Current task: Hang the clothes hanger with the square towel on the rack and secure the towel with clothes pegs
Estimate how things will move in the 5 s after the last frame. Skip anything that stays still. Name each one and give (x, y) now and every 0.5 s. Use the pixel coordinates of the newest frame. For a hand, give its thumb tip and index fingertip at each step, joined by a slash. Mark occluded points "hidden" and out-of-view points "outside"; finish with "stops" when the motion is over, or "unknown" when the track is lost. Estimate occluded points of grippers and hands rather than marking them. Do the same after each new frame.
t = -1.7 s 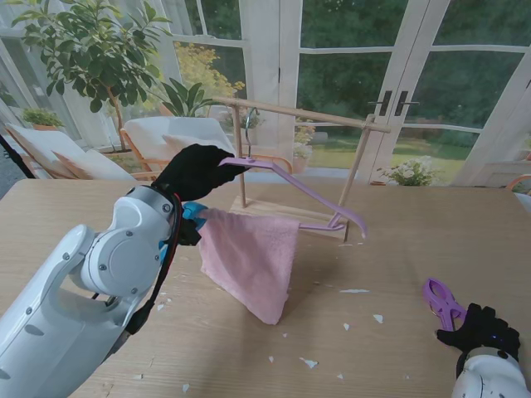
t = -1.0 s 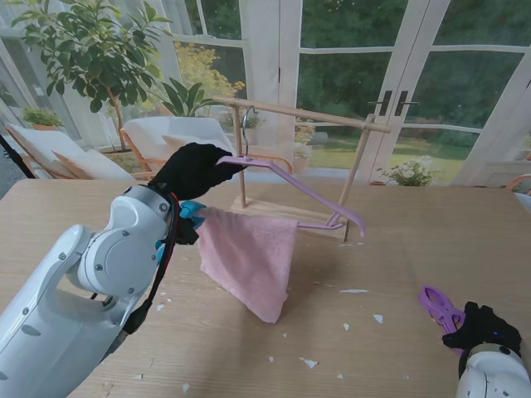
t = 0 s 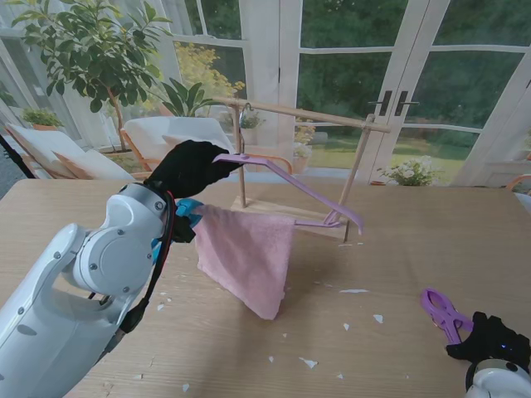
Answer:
lilac clothes hanger: (246, 181) (246, 181) (246, 175) (246, 171) (247, 169) (249, 169) (250, 169) (255, 172) stops
pink square towel: (246, 253) (246, 253) (244, 248) (242, 244) (242, 242) (244, 243) stops
blue clothes peg: (171, 224) (171, 224) (172, 219) (172, 215) (173, 213) (174, 214) (175, 214) (179, 216) stops
purple clothes peg: (447, 315) (447, 314) (429, 290) (395, 264) (358, 263) (319, 243) (304, 218) (300, 216) (304, 221) (303, 217) (303, 216)
left robot hand: (242, 163)/(230, 153) (242, 163)/(230, 153) (242, 159)/(230, 149) (243, 154)/(230, 145) (244, 151)/(233, 144) (250, 153)/(238, 143) (251, 153)/(238, 143) (255, 154)/(243, 145) stops
right robot hand: (448, 349)/(477, 316) (450, 347)/(474, 318) (440, 325)/(459, 293) (417, 301)/(427, 260) (386, 297)/(389, 252) (351, 274)/(347, 230) (335, 254)/(327, 205) (327, 245)/(317, 203) (328, 249)/(318, 205) (309, 251)/(309, 200) (303, 238)/(319, 186)

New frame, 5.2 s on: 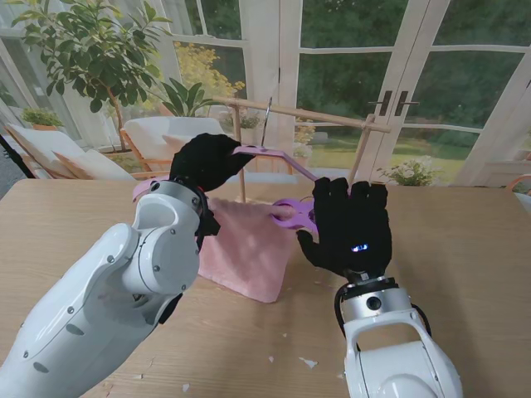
lilac clothes hanger: (254, 172) (261, 177) (266, 182) (268, 182) (269, 183) (286, 186) (303, 186) (301, 174) (300, 163) (301, 162) (303, 168)
pink square towel: (246, 245) (252, 248) (260, 252) (263, 252) (265, 252) (282, 256) (295, 256) (293, 247) (288, 236) stops
blue clothes peg: (178, 218) (187, 220) (195, 223) (197, 223) (198, 223) (221, 223) (244, 218) (239, 203) (236, 186) (238, 183) (239, 191)
purple clothes peg: (304, 216) (310, 223) (316, 231) (318, 230) (321, 231) (334, 236) (345, 235) (336, 225) (328, 216) (324, 217) (325, 221)
left robot hand: (254, 155)/(242, 146) (261, 160)/(249, 150) (266, 166)/(255, 156) (268, 166)/(256, 156) (268, 167)/(256, 155) (267, 174)/(259, 148) (251, 186)/(247, 145) (217, 203)/(215, 160) (204, 220)/(202, 177) (201, 224)/(199, 181) (198, 226)/(196, 186)
right robot hand: (300, 233)/(322, 181) (301, 208)/(322, 162) (290, 188)/(307, 152) (294, 183)/(306, 155) (297, 175)/(306, 158) (299, 174)/(309, 161) (300, 171)/(311, 161) (295, 161)/(308, 153) (292, 149)/(306, 144) (292, 149)/(307, 144) (298, 153)/(312, 150)

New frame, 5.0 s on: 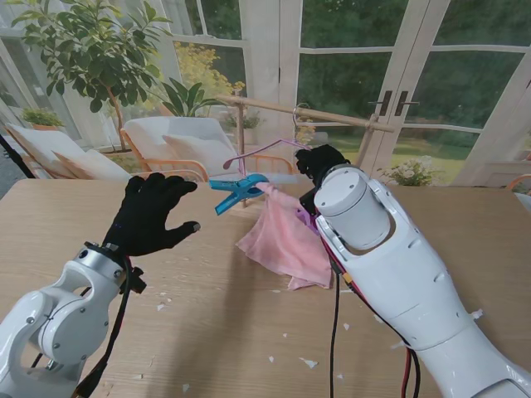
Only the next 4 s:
blue clothes peg: (239, 191) (249, 199) stops
purple clothes peg: (325, 221) (337, 214) (340, 210) stops
left robot hand: (198, 226)/(196, 186) (199, 227)/(197, 187) (199, 227)/(197, 187) (200, 227)/(198, 187) (206, 227)/(204, 187) (215, 235)/(213, 196) (225, 253)/(220, 215) (230, 266)/(225, 230) (231, 268)/(226, 233)
right robot hand: (298, 153)/(312, 150) (300, 161)/(316, 152) (297, 163)/(315, 148) (296, 158)/(314, 139) (290, 169)/(308, 139) (273, 206)/(286, 168) (263, 252)/(270, 215) (261, 272)/(263, 233) (257, 272)/(258, 234)

